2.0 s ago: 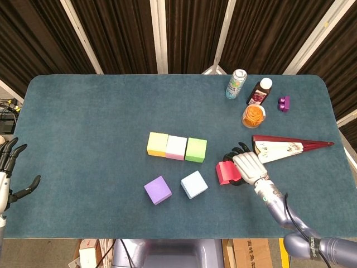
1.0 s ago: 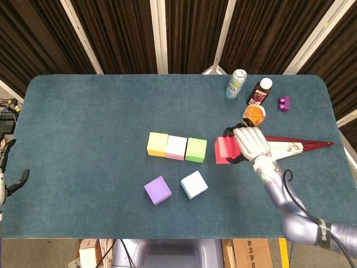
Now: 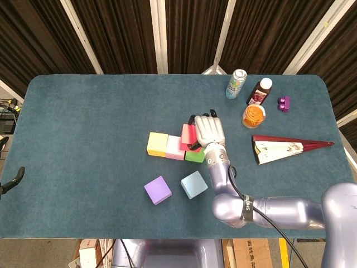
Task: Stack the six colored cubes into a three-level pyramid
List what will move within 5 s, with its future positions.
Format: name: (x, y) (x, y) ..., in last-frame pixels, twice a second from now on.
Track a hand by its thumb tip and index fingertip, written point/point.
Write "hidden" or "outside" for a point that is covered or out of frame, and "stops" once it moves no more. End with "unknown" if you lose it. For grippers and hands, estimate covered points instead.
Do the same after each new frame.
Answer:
red cube: (191, 138) (186, 142) stops
left hand: (23, 167)/(8, 137) (22, 167)/(6, 137) (21, 166)/(5, 137) (21, 166)/(4, 137) (20, 166)/(3, 137) stops
right hand: (188, 146)/(189, 123) (184, 150)/(185, 128) (183, 149)/(184, 128) (182, 149)/(183, 128) (182, 150)/(183, 128) (182, 150)/(183, 128) (182, 149)/(183, 128) (182, 150)/(183, 128) (182, 149)/(182, 127) (182, 150)/(182, 128) (184, 147)/(185, 126)

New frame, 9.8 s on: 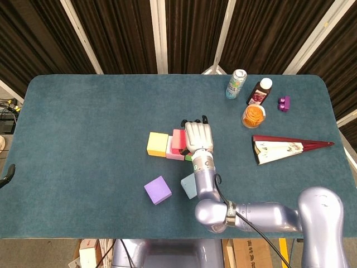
left hand: (13, 164)/(0, 136) (13, 164)/(0, 136) (13, 164)/(0, 136) (13, 164)/(0, 136) (18, 165)/(1, 136) (34, 173)/(26, 141) (56, 177)/(63, 144) (86, 184)/(111, 155) (119, 189)/(147, 165) (137, 193)/(163, 173) (148, 197)/(171, 180)
right hand: (179, 150)/(181, 126) (179, 151)/(181, 124) (179, 152)/(181, 123) (177, 153)/(179, 116) (196, 146)/(201, 103) (264, 169)/(280, 126) (302, 191)/(326, 152) (308, 191)/(337, 155) stops

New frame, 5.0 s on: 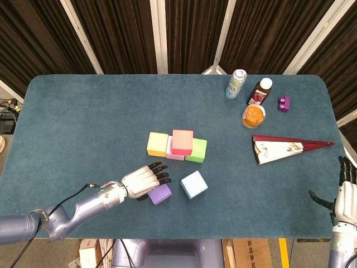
purple cube: (158, 190) (160, 191) (155, 183) (141, 163) (134, 142) (143, 137) (146, 137) (150, 137) (156, 138) (159, 138) (161, 139)
left hand: (148, 197)/(171, 180) (152, 198)/(172, 184) (147, 190)/(167, 174) (135, 172)/(149, 151) (130, 152)/(140, 127) (140, 147)/(149, 123) (143, 147)/(150, 122) (148, 147)/(155, 123) (154, 147)/(161, 123) (157, 147)/(164, 123) (159, 148)/(166, 124)

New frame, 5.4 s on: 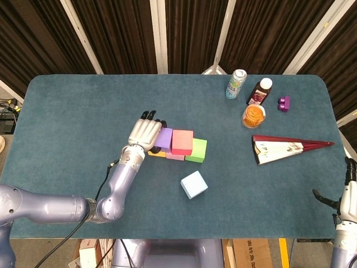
left hand: (160, 149)/(166, 125) (161, 150)/(167, 125) (161, 150)/(168, 126) (162, 150)/(169, 125) (161, 150)/(169, 122) (155, 148)/(164, 115) (131, 144)/(138, 108) (84, 166)/(85, 130) (55, 180)/(51, 145) (54, 181)/(46, 147) (53, 179)/(44, 145)
right hand: (313, 190)/(346, 157) (314, 190)/(346, 157) (314, 190)/(347, 157) (314, 190)/(347, 157) (313, 190)/(346, 158) (310, 191)/(341, 158) (295, 194)/(318, 158) (273, 200)/(278, 162) (249, 205)/(241, 169) (228, 205)/(216, 171) (215, 200)/(201, 167)

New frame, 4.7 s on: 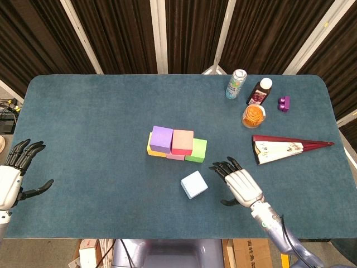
light blue cube: (194, 185) (194, 185) (194, 185) (194, 185) (194, 185) (194, 185) (194, 186) (206, 183) (242, 167) (222, 143) (182, 133)
left hand: (53, 180)/(45, 146) (52, 179)/(44, 144) (51, 178)/(42, 143) (52, 176)/(42, 142) (51, 175)/(41, 141) (51, 175)/(40, 140) (51, 174)/(40, 140) (51, 174)/(41, 140) (47, 173)/(38, 139) (40, 170)/(31, 136) (31, 165)/(17, 132)
right hand: (221, 201)/(209, 167) (210, 199)/(196, 166) (204, 197)/(191, 167) (202, 196)/(189, 169) (200, 195)/(187, 170) (197, 195)/(186, 173) (196, 196)/(188, 174) (208, 194)/(201, 171) (241, 180)/(239, 153) (221, 156)/(220, 127) (180, 143)/(179, 117)

